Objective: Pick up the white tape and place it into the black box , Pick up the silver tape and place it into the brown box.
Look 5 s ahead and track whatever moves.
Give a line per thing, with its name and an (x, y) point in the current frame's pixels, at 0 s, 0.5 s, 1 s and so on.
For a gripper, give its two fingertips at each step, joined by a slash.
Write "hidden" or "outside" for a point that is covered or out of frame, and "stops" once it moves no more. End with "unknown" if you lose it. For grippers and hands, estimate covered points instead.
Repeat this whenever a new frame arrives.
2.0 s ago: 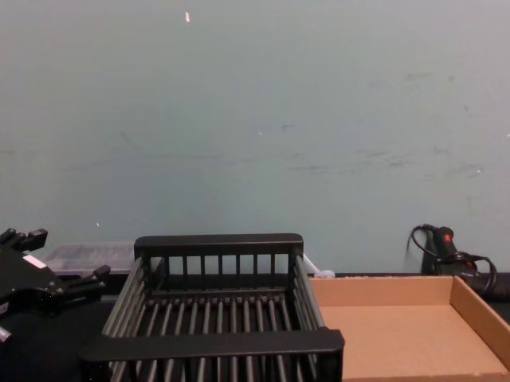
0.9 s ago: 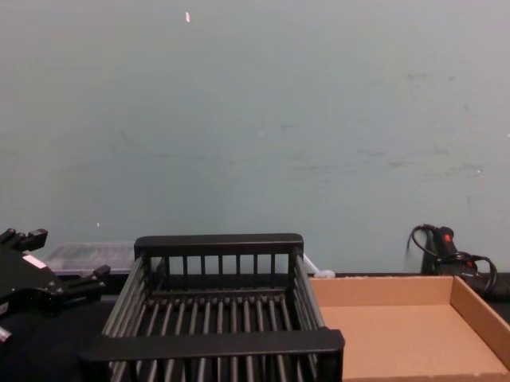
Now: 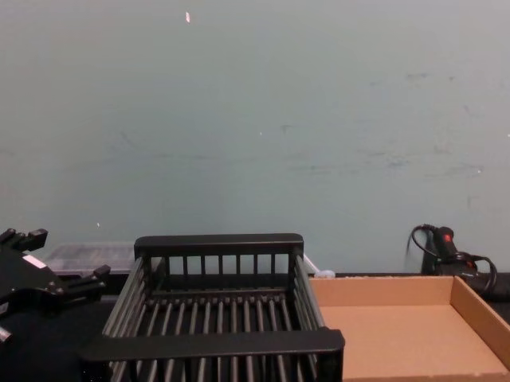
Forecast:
white tape roll: hidden hidden hidden hidden hidden (499, 337) (433, 294) (373, 278) (325, 271) (287, 268) (268, 267)
right gripper: outside outside outside outside outside outside (448, 270)/(457, 263) (387, 254)/(396, 247) (341, 248)/(350, 242) (304, 245)/(313, 239) (285, 245)/(294, 238)

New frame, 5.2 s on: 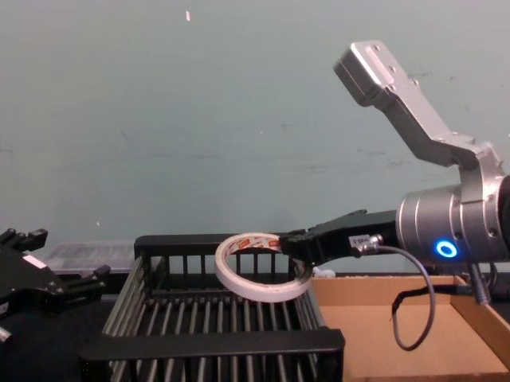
white tape roll: (264, 267) (264, 288) (261, 356) stops
right gripper: (281, 245)/(290, 239) (279, 247)/(291, 238) (267, 252)/(300, 232) (257, 256)/(309, 228) (271, 253)/(322, 226) (320, 259)/(371, 230) (393, 300)/(446, 268) (459, 355)/(508, 322) (472, 380)/(508, 354) outside outside

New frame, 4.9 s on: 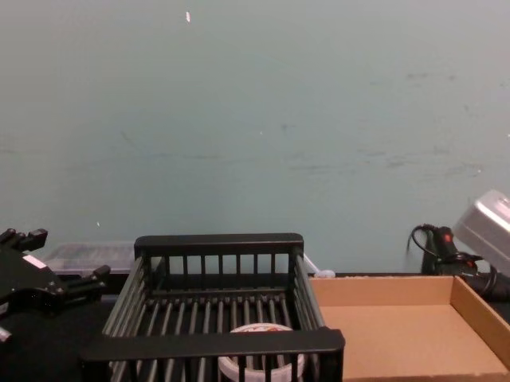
silver tape roll: hidden hidden hidden hidden hidden hidden hidden (430, 341) (444, 305) (443, 306) (444, 334)
right gripper: outside outside outside outside outside outside (446, 371)/(456, 370) (432, 321)/(443, 313) (447, 288)/(457, 282) (446, 288)/(457, 283) (440, 290)/(463, 280)

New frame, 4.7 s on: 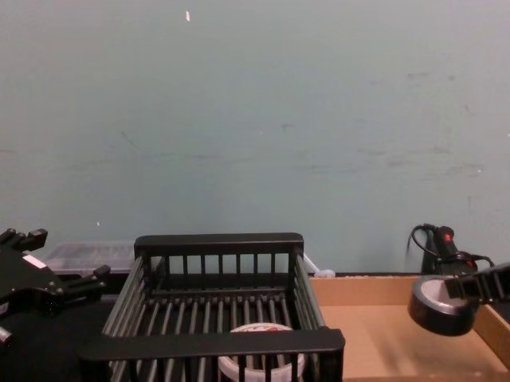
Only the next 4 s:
silver tape roll: (443, 306) (445, 353) stops
right gripper: (446, 288)/(457, 283) (435, 292)/(467, 279) (425, 296)/(478, 275) (438, 286)/(494, 261) (451, 275)/(508, 246) (459, 299)/(508, 269) (464, 313)/(508, 282) stops

